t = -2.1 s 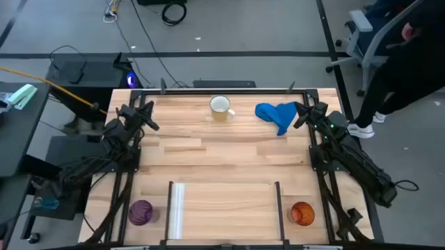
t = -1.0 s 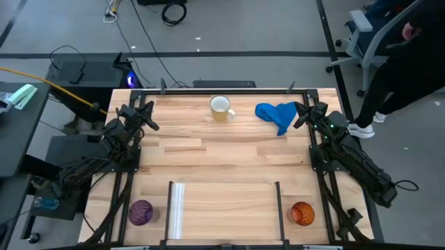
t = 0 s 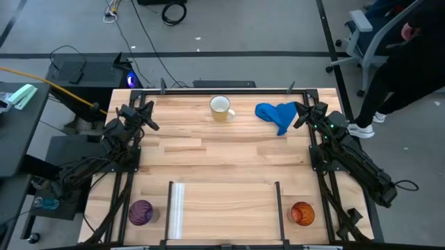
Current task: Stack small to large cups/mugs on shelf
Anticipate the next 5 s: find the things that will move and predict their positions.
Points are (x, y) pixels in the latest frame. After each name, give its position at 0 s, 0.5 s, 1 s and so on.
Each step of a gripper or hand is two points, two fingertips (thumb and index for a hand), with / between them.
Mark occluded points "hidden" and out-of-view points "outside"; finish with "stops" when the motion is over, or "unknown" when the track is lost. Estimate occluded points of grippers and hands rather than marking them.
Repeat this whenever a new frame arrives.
person's hand: (410, 35)/(405, 39) (409, 36)/(405, 40) (409, 36)/(405, 40) (409, 37)/(405, 40) (409, 37)/(405, 41) (404, 45)/(401, 49) (398, 53)/(395, 58) (392, 62)/(390, 68) (390, 62)/(389, 68) (389, 58)/(389, 63) (392, 56)/(391, 60)
robot's right gripper: (294, 102)/(295, 102) (294, 102)/(295, 102) (295, 100)/(296, 100) (295, 98)/(296, 98) (304, 87)/(304, 86) (274, 63)/(274, 63) (239, 65)/(240, 64) (233, 84)/(235, 82) (229, 100)/(231, 98) stops

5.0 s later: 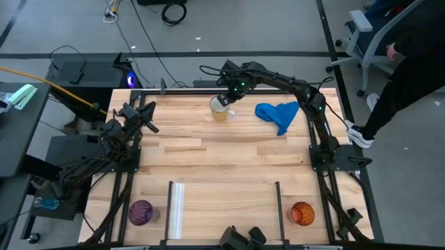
yellow and white mug: (221, 109) (221, 109) (220, 111) (219, 113) (218, 116) (225, 119) (237, 138) (242, 158) (237, 162) (235, 166) (234, 168)
robot's right gripper: (228, 102)/(231, 101) (227, 103)/(230, 102) (227, 105)/(230, 104) (227, 105)/(229, 104) (223, 107)/(223, 106) (233, 110)/(233, 110) (243, 130)/(243, 130) (244, 147)/(245, 146) (240, 153)/(240, 153) (237, 157)/(237, 157) (238, 159)/(238, 159)

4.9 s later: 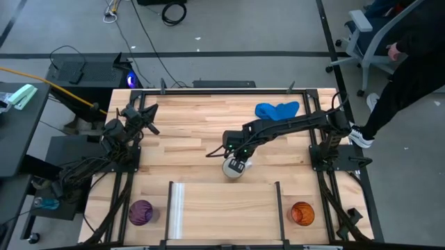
person's hand: (394, 56)/(393, 61) (394, 56)/(393, 61) (394, 56)/(394, 61) (394, 56)/(394, 61) (394, 57)/(394, 62) (394, 59)/(394, 65) (393, 58)/(392, 63) (395, 59)/(395, 64) (400, 55)/(401, 61) (402, 54)/(403, 60) (404, 53)/(404, 58)
robot's right gripper: (238, 159)/(238, 159) (238, 160)/(238, 160) (236, 161)/(237, 159) (236, 161)/(237, 159) (236, 158)/(237, 155) (267, 139)/(269, 137) (297, 149)/(300, 147) (308, 198)/(312, 196) (309, 209)/(313, 208) stops

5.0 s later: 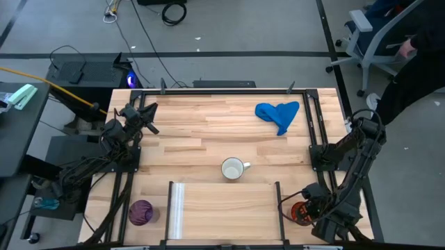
orange translucent cup: (302, 214) (302, 214) (303, 214) (308, 211) (311, 203) (308, 197) (294, 186) (268, 175) (257, 188) (257, 207) (261, 213)
robot's right gripper: (310, 210)/(313, 208) (307, 212)/(311, 210) (309, 211)/(310, 211) (319, 201)/(319, 201) (319, 197)/(319, 196) (320, 192)/(320, 192) (305, 175)/(305, 175) (276, 160)/(276, 160) (261, 181)/(261, 181) (266, 197)/(266, 196) (266, 203)/(266, 203)

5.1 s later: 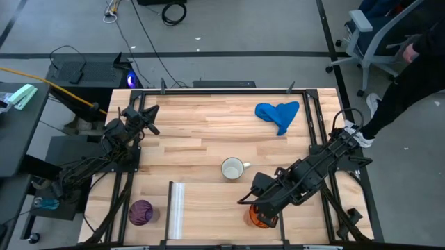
person's hand: (407, 56)/(408, 62) (407, 57)/(408, 62) (407, 57)/(408, 62) (407, 58)/(408, 63) (408, 58)/(409, 63) (408, 58)/(409, 63) (409, 58)/(410, 64) (410, 59)/(412, 64) (409, 58)/(412, 63) (408, 57)/(411, 62) (409, 64)/(414, 69)
robot's right gripper: (266, 203)/(266, 203) (268, 201)/(268, 201) (267, 199)/(268, 196) (266, 198)/(267, 196) (267, 194)/(268, 191) (272, 171)/(274, 169) (256, 108)/(257, 106) (239, 126)/(239, 125) (243, 145)/(244, 142) (236, 152)/(236, 150) (233, 158)/(233, 155)

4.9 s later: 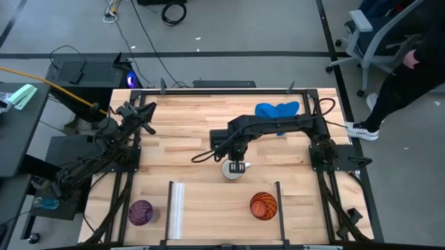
person's hand: (408, 63)/(412, 68) (414, 67)/(421, 72) (410, 60)/(415, 65) stops
robot's right gripper: (233, 158)/(233, 155) (235, 158)/(235, 156) (234, 159)/(234, 157) (232, 160)/(232, 158) (232, 157)/(232, 155) (231, 155)/(230, 154) (224, 155)/(223, 154) (226, 160)/(224, 157) (229, 163)/(226, 158) (230, 163)/(227, 159) (227, 161)/(223, 157)

